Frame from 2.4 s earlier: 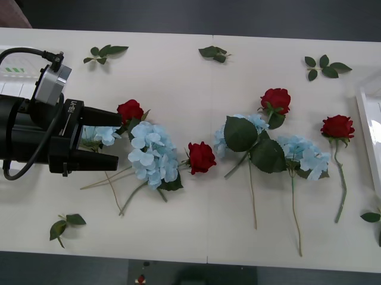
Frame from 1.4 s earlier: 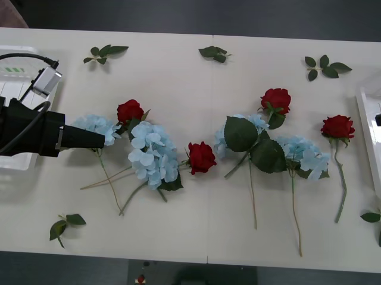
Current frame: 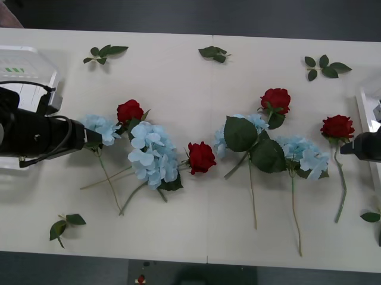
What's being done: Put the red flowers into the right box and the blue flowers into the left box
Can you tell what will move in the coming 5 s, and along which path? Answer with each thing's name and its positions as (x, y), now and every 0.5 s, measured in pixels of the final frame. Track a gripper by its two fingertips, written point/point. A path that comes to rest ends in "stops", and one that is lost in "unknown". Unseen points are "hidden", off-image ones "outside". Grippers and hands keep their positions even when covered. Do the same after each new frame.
blue hydrangea: (99, 146) (99, 146) (99, 146) (99, 146) (100, 146) (92, 133) (43, 86) (3, 57) (5, 82) (6, 92) (6, 92)
red rose: (338, 152) (338, 152) (338, 152) (338, 152) (340, 153) (348, 141) (363, 118) hidden hidden hidden hidden
left gripper: (102, 139)/(83, 143) (107, 145)/(88, 147) (114, 148)/(91, 150) (117, 151)/(91, 154) (108, 153)/(94, 154) (91, 141)/(88, 142) (52, 103)/(48, 105) outside outside outside (53, 80)/(30, 85)
right gripper: (341, 149)/(356, 151) (332, 146)/(350, 149) (327, 150)/(348, 152) (322, 152)/(346, 154) (335, 154)/(344, 155) (346, 143)/(350, 144) (362, 123)/(366, 123) outside outside outside outside

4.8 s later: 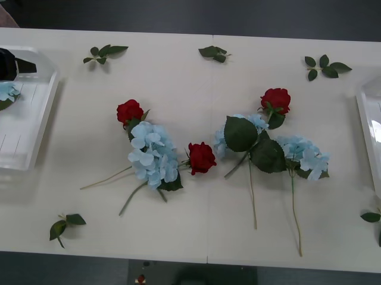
blue hydrangea: (147, 159) (147, 159) (147, 159) (147, 159) (147, 159) (147, 159) (147, 158) (142, 138) (120, 99) (30, 63) (9, 77)
blue hydrangea: (299, 171) (299, 171) (299, 171) (299, 171) (299, 171) (299, 171) (299, 171) (299, 171) (300, 171) (317, 144) (320, 109)
left gripper: (36, 68)/(13, 75) (79, 97)/(57, 101) (103, 129)/(81, 131) (125, 156)/(102, 157) (136, 172)/(112, 172) (135, 176)/(113, 172) (130, 175)/(118, 171) (125, 154)/(121, 153) (110, 115)/(106, 116) outside outside
right gripper: outside outside outside (323, 147)/(345, 150) (297, 173)/(318, 174) (284, 188)/(307, 188) (279, 195)/(303, 194) (282, 194)/(301, 193) (291, 190)/(299, 190) (317, 169)/(321, 169) (315, 134)/(319, 135)

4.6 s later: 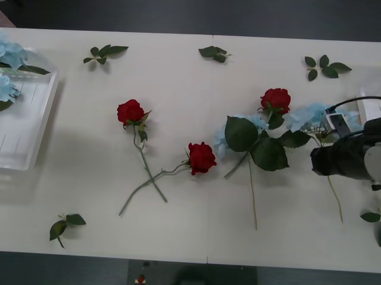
blue hydrangea: (11, 57) (9, 82) (7, 107) (5, 128) (5, 128) (5, 128) (5, 128) hidden hidden hidden hidden
blue hydrangea: (321, 138) (319, 102) (318, 66) (310, 36) (278, 32) (257, 29) (251, 28) (251, 28) (251, 28) (251, 29) (232, 27)
left gripper: outside outside outside outside (39, 68)/(12, 82) (90, 61)/(66, 75) (168, 41)/(144, 56) (231, 47)/(205, 59) (266, 65)/(240, 73) (264, 68)/(247, 73) (244, 65)/(240, 67)
right gripper: (323, 164)/(326, 164) (314, 127)/(317, 127) (304, 90)/(308, 91) (291, 56)/(295, 58) (262, 38)/(266, 40) (246, 12)/(249, 14) (242, 1)/(246, 2) (242, 1)/(246, 2) (242, 1)/(246, 2) (242, 1)/(246, 3) (243, 4)/(250, 2)

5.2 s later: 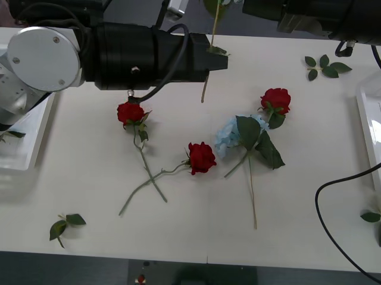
blue hydrangea: (215, 25) (113, 21) (8, 21) (1, 42) (3, 60) (10, 69) (29, 95) stops
left gripper: (227, 62)/(224, 64) (132, 33)/(129, 35) (19, 64)/(17, 65) outside outside outside outside (30, 85)/(7, 100) (58, 95)/(35, 107) (105, 111)/(81, 119) (152, 126)/(127, 132)
right gripper: (243, 7)/(253, 1) (243, 7)/(253, 1) (263, 8)/(271, 1) (274, 14)/(292, 48) (273, 52)/(302, 82) (264, 89)/(300, 108) (264, 106)/(300, 122) (273, 110)/(306, 125) (272, 113)/(302, 128) (266, 117)/(292, 130) (260, 121)/(281, 133)

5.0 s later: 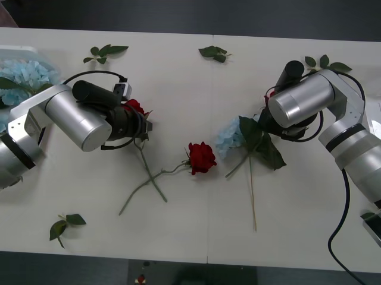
red rose: (269, 121) (282, 118) (294, 114) (310, 91) (325, 79) (321, 102) (319, 111) stops
blue hydrangea: (250, 151) (259, 143) (267, 135) (281, 115) (293, 106) (286, 137) (283, 149) stops
red rose: (138, 135) (138, 135) (138, 135) (138, 138) (139, 107) (154, 64) (178, 43) (209, 38) (242, 34) (278, 32) (281, 37)
red rose: (181, 167) (181, 167) (181, 167) (176, 169) (177, 161) (184, 151) (184, 147) (180, 148) (177, 148) stops
left gripper: (152, 126)/(127, 132) (150, 133)/(126, 137) (149, 140)/(126, 141) (140, 139)/(136, 140) (143, 111)/(139, 112) (156, 74)/(152, 75) (179, 51)/(175, 52) (209, 38)/(205, 39) (241, 26)/(236, 28) (275, 23)/(271, 26) (279, 28)/(274, 31)
right gripper: (260, 121)/(281, 133) (274, 117)/(287, 124) (289, 113)/(293, 115) (310, 92)/(313, 95) (326, 81)/(329, 84) (313, 75)/(344, 92) (310, 71)/(345, 88) (314, 68)/(337, 79) (318, 64)/(330, 69) (319, 59)/(325, 63) (309, 61)/(317, 64)

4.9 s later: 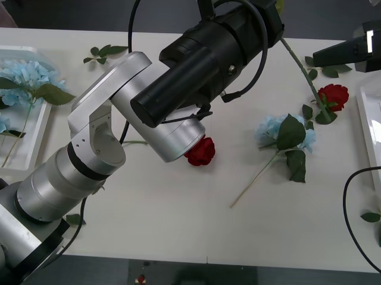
red rose: (281, 37) (281, 37) (281, 37) (281, 37) (310, 30) (364, 11) hidden hidden hidden hidden hidden
left gripper: (279, 28)/(274, 31) (279, 28)/(274, 31) (279, 28)/(274, 31) (300, 1)/(266, 37) (269, 1)/(237, 34) (186, 60)/(156, 75) (133, 97)/(110, 106) (145, 124)/(135, 109) (164, 145)/(160, 120) (166, 159)/(163, 134) (176, 162)/(174, 137)
right gripper: (313, 59)/(322, 61) (291, 68)/(296, 77) (291, 71)/(293, 74) (292, 70)/(294, 73) (317, 61)/(319, 64) outside outside outside outside outside outside

